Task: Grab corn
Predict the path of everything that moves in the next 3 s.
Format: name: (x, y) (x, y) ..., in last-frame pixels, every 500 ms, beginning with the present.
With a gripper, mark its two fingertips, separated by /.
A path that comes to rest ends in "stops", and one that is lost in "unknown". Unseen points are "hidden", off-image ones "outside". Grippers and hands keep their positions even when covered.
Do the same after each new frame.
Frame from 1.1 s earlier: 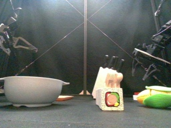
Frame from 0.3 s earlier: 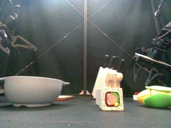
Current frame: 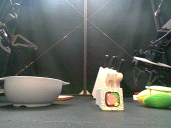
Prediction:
right gripper: (136, 86)/(148, 88) (133, 71)/(146, 75) (140, 50)/(148, 59) (152, 67)/(158, 78) (158, 81)/(162, 91) (159, 94)/(160, 97) (159, 100)/(159, 100)

